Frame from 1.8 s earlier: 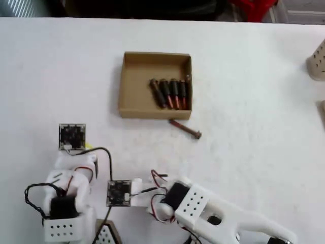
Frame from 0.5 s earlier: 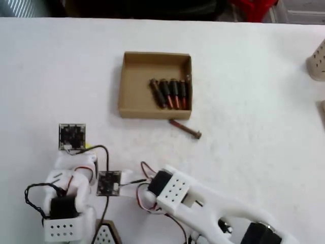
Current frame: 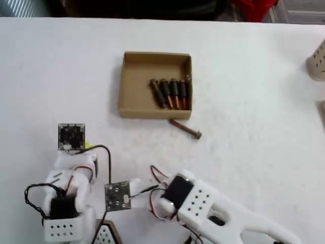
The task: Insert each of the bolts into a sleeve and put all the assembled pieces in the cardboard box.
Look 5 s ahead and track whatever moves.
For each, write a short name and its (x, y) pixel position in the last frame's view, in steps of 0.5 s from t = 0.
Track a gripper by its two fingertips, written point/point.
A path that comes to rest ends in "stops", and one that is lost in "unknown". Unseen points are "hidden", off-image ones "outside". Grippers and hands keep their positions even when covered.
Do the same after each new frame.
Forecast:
rusty bolt: (185, 129) hidden (185, 129) (185, 129) (185, 129) (185, 129) hidden (183, 130) (170, 142) (162, 147) (162, 147)
left gripper: (81, 144)/(86, 143) (81, 144)/(86, 143) (90, 142)/(96, 142) (105, 138)/(111, 139) (107, 127)/(112, 127) (150, 130)/(158, 135) (176, 128)/(185, 136) (178, 127)/(187, 134) (166, 132)/(170, 136) (157, 128)/(161, 132) (151, 133)/(154, 145)
right gripper: (159, 201)/(158, 194) (191, 161)/(196, 156) (214, 155)/(221, 153) (231, 154)/(238, 154) (234, 154)/(241, 155) stops

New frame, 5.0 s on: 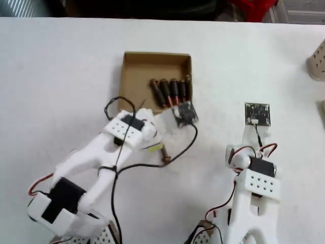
left gripper: (151, 133)/(154, 145) (154, 133)/(154, 147) (159, 136)/(159, 149) (164, 139)/(165, 151) (157, 140)/(158, 145) (164, 156)/(164, 161) (174, 149)/(174, 155) (176, 141)/(176, 157) (176, 131)/(176, 146) (177, 131)/(178, 143) (179, 131)/(180, 140)
right gripper: (235, 156)/(242, 157) (234, 157)/(240, 158) (233, 157)/(239, 157) (232, 157)/(238, 157) (232, 157)/(238, 157) (232, 157)/(238, 157) (235, 157)/(242, 158) (232, 157)/(238, 157) (262, 166)/(268, 168) (269, 171)/(275, 174) (277, 176)/(282, 180)

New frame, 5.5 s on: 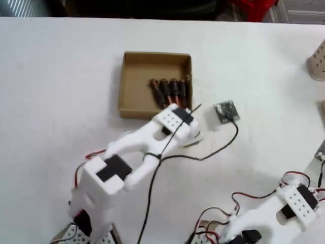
rusty bolt: hidden hidden (86, 131) (87, 130) (87, 130) hidden (110, 88) (118, 96) (117, 96) (128, 101) (128, 106)
black sleeve: hidden hidden hidden (161, 118) (157, 115) (150, 117) (136, 133) stops
left gripper: (181, 132)/(182, 136) (141, 130)/(144, 133) (101, 129)/(106, 130) (85, 127)/(91, 128) (85, 127)/(91, 128) (93, 108)/(100, 108) (106, 83)/(113, 83) (116, 92)/(122, 93) (114, 93)/(121, 93) (125, 98)/(132, 98) (126, 103)/(133, 104)
right gripper: (284, 181)/(289, 186) (246, 157)/(252, 159) (208, 133)/(215, 133) (157, 114)/(166, 113) (152, 113)/(161, 110) (145, 115)/(154, 113) (131, 132)/(140, 128) (131, 132)/(141, 127) (131, 132)/(141, 127) (131, 132)/(140, 129) (131, 134)/(141, 130)

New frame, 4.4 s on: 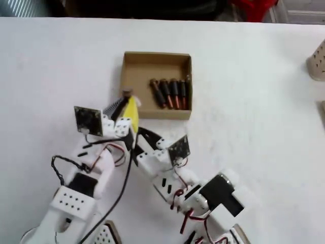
rusty bolt: (127, 100) (128, 105) (132, 112) (132, 114) (136, 116) (136, 116) (135, 116) (136, 116) (139, 124) (139, 136) (140, 138)
left gripper: (125, 97)/(132, 97) (126, 102)/(133, 103) (129, 109)/(136, 110) (129, 111)/(137, 112) (133, 113)/(140, 114) (134, 113)/(141, 114) (132, 112)/(139, 113) (133, 113)/(140, 114) (134, 119)/(151, 122) (127, 120)/(160, 128) (103, 106)/(136, 104)

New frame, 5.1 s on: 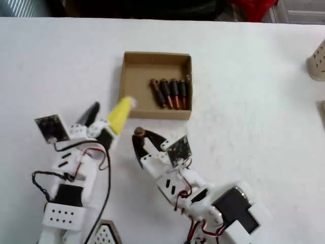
rusty bolt: (140, 138) (150, 133) (159, 125) (167, 105) (174, 88) (172, 86) (170, 93) (167, 95) stops
black sleeve: (140, 138) (150, 132) (159, 123) (167, 102) (174, 85) hidden hidden (166, 90) stops
bolt with sleeve near tip: (158, 93) (158, 93) (158, 93) (158, 93) (158, 93) (158, 93) (156, 94) (148, 97) stops
bolt with sleeve near head: (167, 93) (167, 93) (167, 93) (167, 93) (167, 93) (166, 93) (164, 94) (157, 96) stops
left gripper: (97, 103)/(129, 98) (90, 119)/(108, 117) (84, 133)/(92, 133) (86, 140)/(93, 139) (88, 145)/(94, 144) (90, 145)/(96, 145) (93, 145)/(99, 145) (93, 145)/(99, 145) (93, 145)/(99, 145) (96, 159)/(102, 160) (95, 168)/(101, 169)
right gripper: (134, 136)/(145, 131) (144, 130)/(155, 126) (154, 120)/(164, 117) (162, 99)/(172, 97) (169, 82)/(178, 81) (168, 85)/(176, 83) (166, 90)/(175, 87) (167, 89)/(179, 84) (198, 111)/(208, 108) (199, 146)/(205, 144) (198, 165)/(203, 162)

